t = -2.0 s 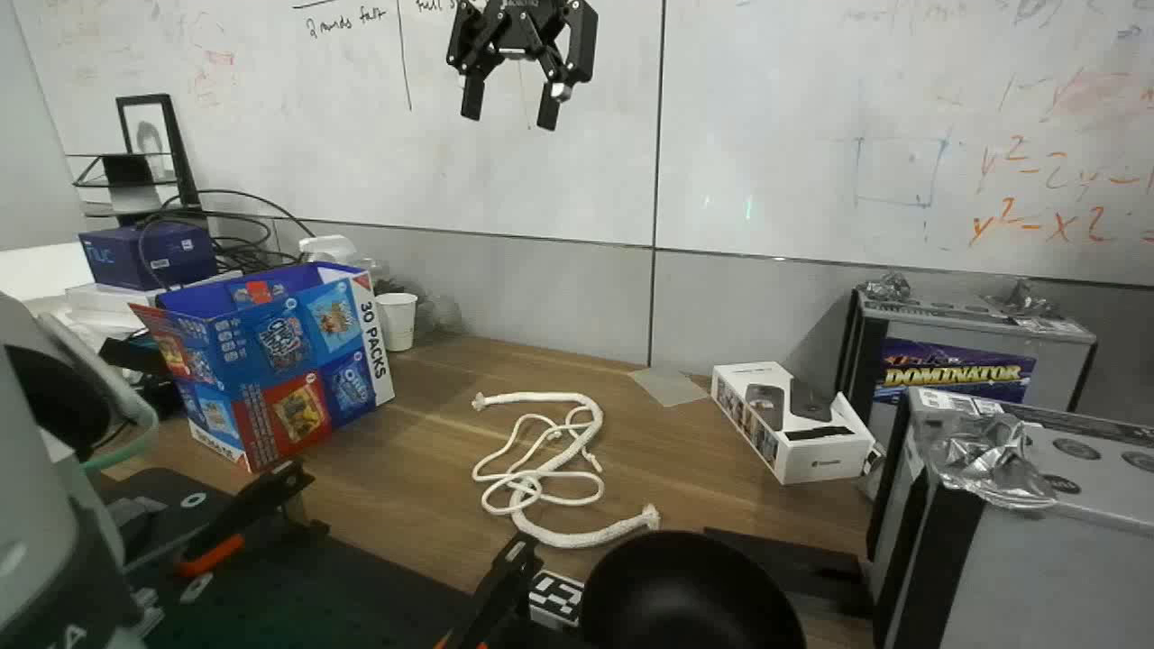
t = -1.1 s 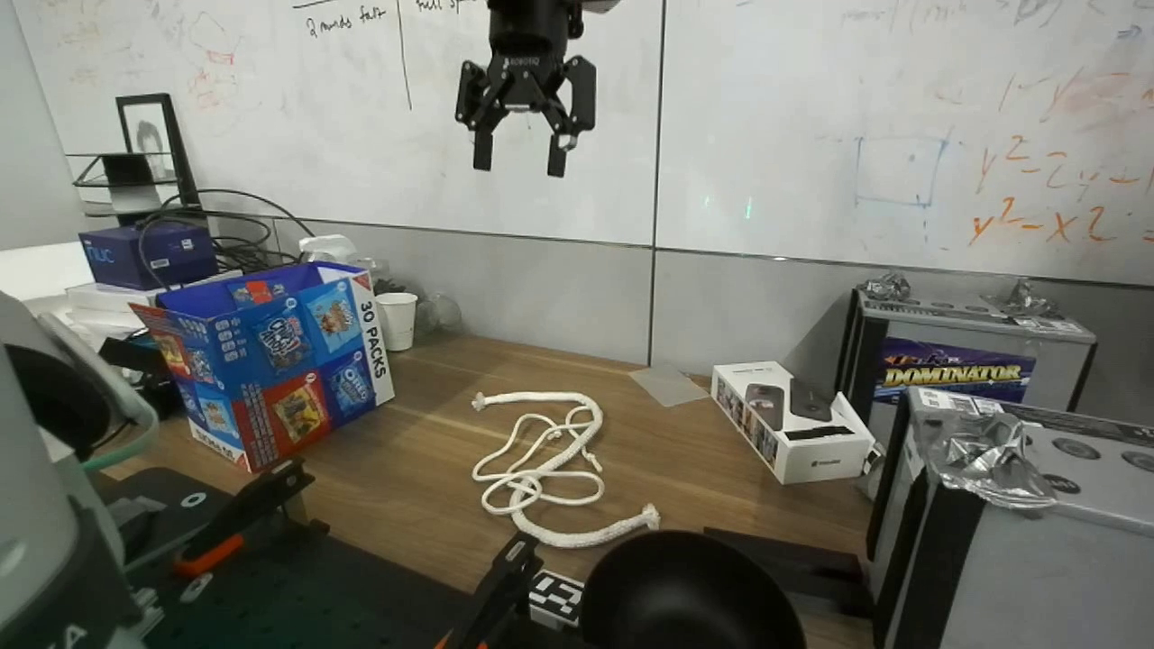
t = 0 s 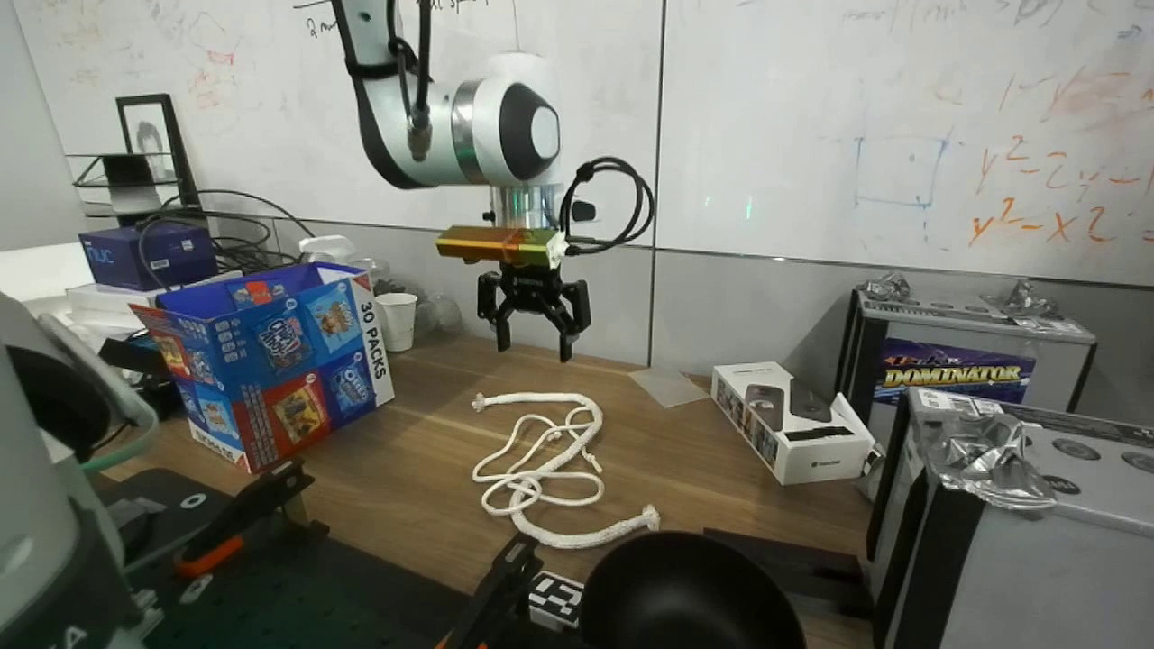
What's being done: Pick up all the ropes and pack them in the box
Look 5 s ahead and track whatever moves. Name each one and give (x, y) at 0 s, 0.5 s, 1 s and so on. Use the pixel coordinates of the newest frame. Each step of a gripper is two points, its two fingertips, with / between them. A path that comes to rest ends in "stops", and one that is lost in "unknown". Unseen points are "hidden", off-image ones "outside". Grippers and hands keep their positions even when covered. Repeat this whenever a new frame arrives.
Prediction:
thin white rope: (537, 465) (537, 465) (537, 465) (537, 465) (537, 465) (537, 465) (537, 465) (537, 463) (519, 421) (463, 315) (408, 209)
gripper: (563, 355)/(506, 347) (572, 387)/(518, 381) (565, 420)/(512, 413) (556, 436)/(504, 427) (552, 438)/(500, 428) (551, 443)/(500, 432) (544, 446)/(507, 438) (532, 437)/(525, 436) (516, 366)/(511, 365) (466, 243)/(462, 243) (398, 115)/(393, 114)

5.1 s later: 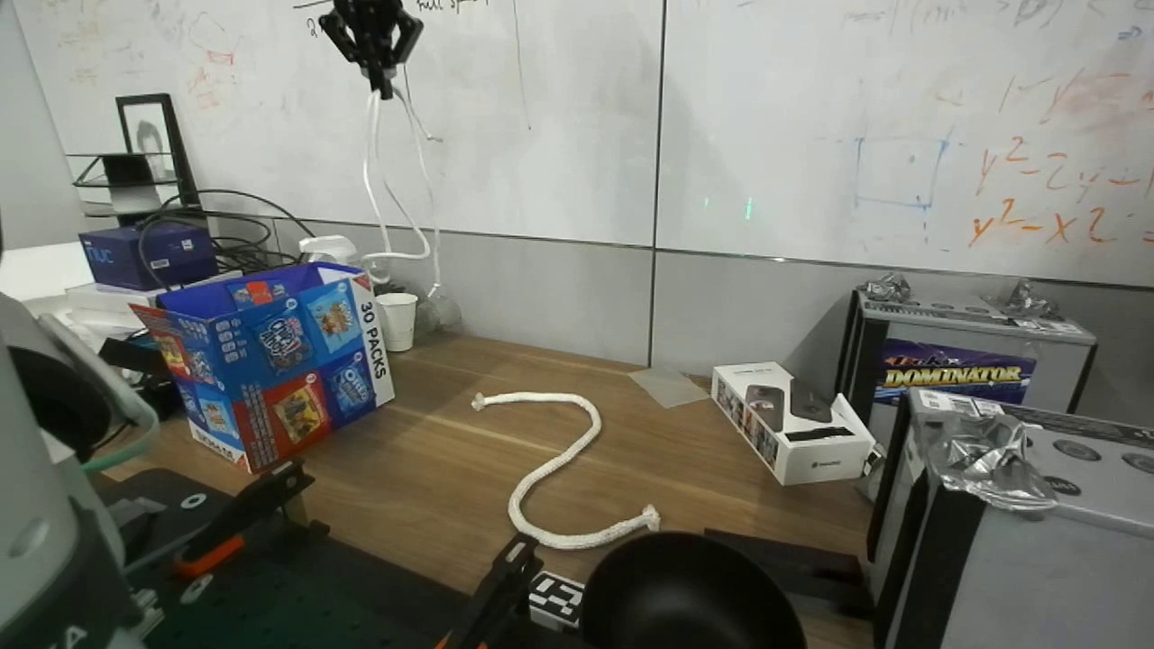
thin white rope: (400, 195) (308, 117) (285, 160) (270, 194) (263, 216) hidden hidden hidden hidden hidden hidden
gripper: (387, 97)/(383, 97) (302, 2)/(297, 2) (269, 49)/(264, 49) (257, 87)/(252, 87) (253, 111)/(242, 111) (272, 116)/(220, 113) (350, 112)/(281, 114) (506, 131)/(438, 142) (608, 245)/(539, 249) (627, 330)/(564, 330) (628, 384)/(568, 380)

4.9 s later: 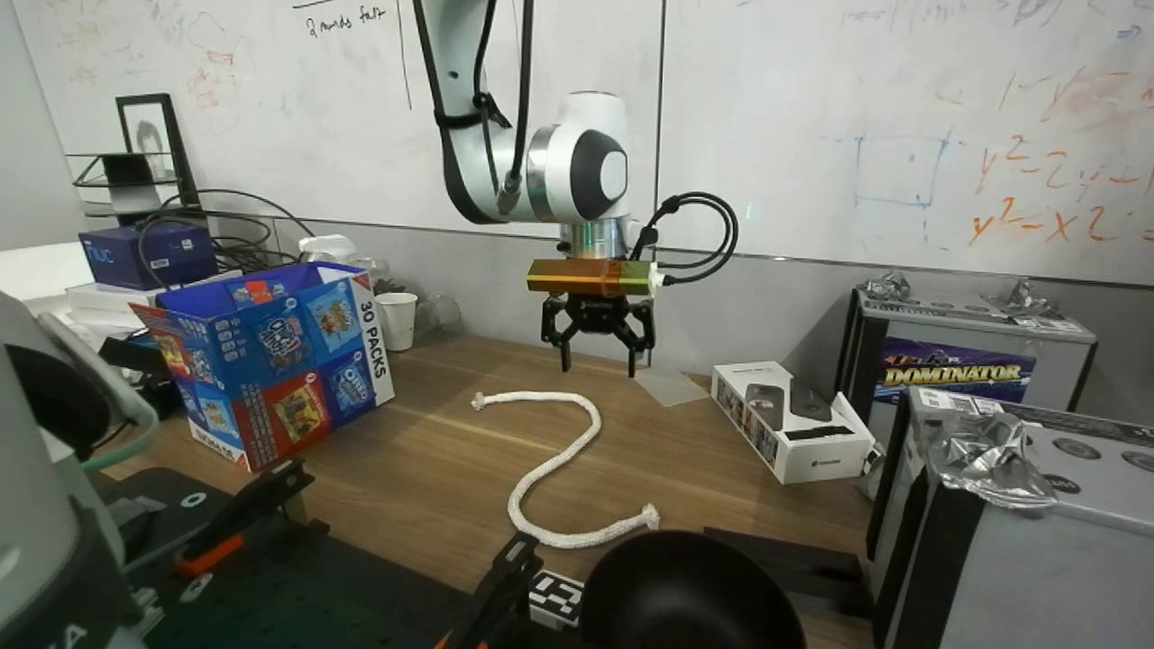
thick white rope: (563, 471) (563, 471) (563, 471) (563, 471) (562, 470) (554, 466) (546, 462) (491, 371) (430, 260) (357, 179) (310, 160)
gripper: (629, 372)/(569, 368) (623, 418)/(565, 409) (615, 442)/(560, 428) (612, 456)/(559, 439) (607, 460)/(565, 445) (589, 451)/(577, 447) (554, 424)/(545, 420) (508, 310)/(499, 305) (442, 193)/(431, 190) (362, 84)/(350, 83) (315, 78)/(302, 77)

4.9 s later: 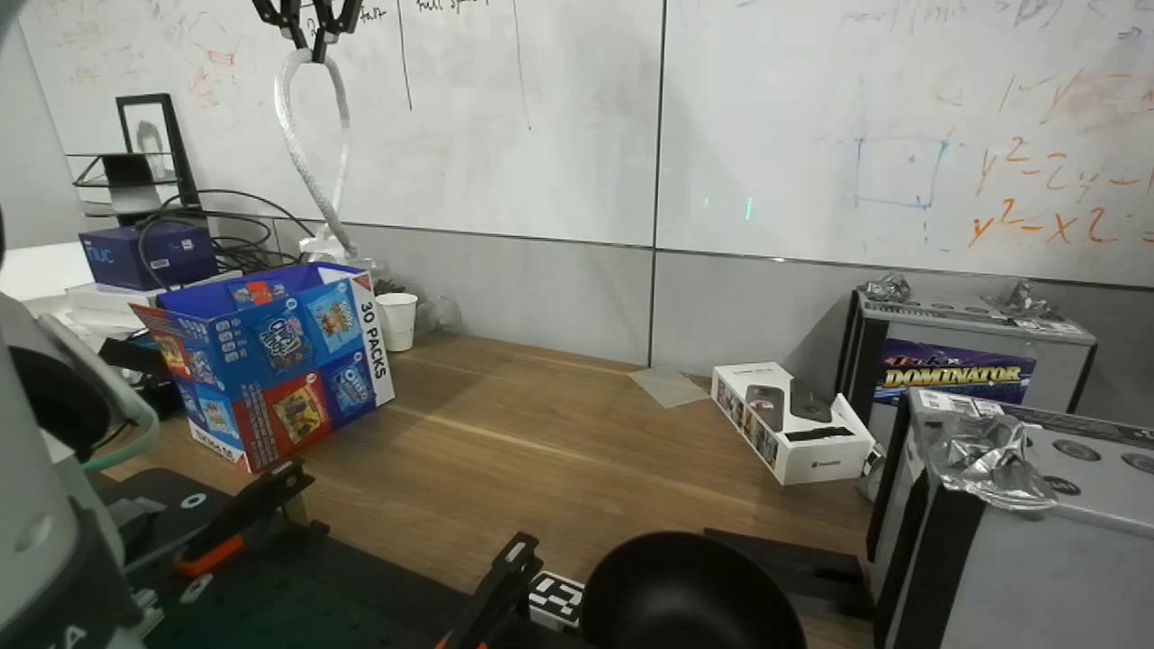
thick white rope: (316, 155) (294, 175) (272, 196) (252, 188) (259, 199) (266, 213) (262, 231) (256, 253) (250, 271) hidden hidden
gripper: (325, 68)/(312, 67) (302, 111)/(289, 110) (288, 121)/(277, 120) (268, 105)/(256, 104) (278, 125)/(267, 124) (293, 143)/(283, 142) (287, 147)/(278, 145) (277, 184)/(268, 182) (264, 214)/(254, 211) (271, 220)/(240, 214) (296, 193)/(228, 198)

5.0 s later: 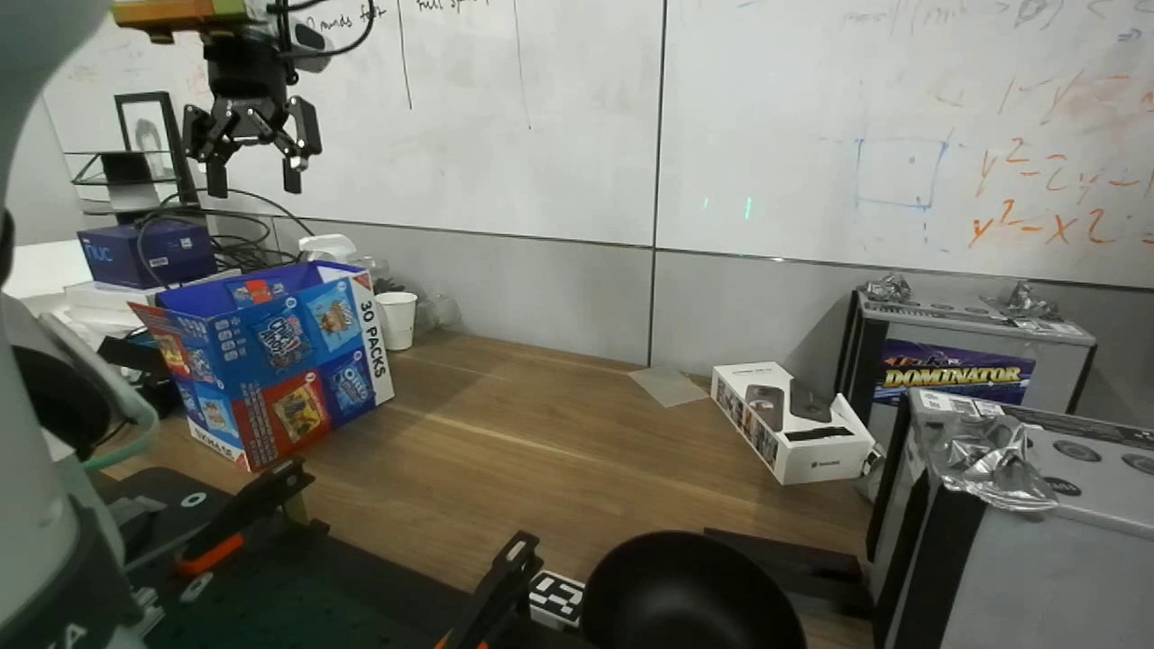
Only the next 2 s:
gripper: (296, 193)/(228, 198) (295, 125)/(236, 146) (319, 79)/(260, 106) (327, 56)/(246, 84) (415, 48)/(308, 71)

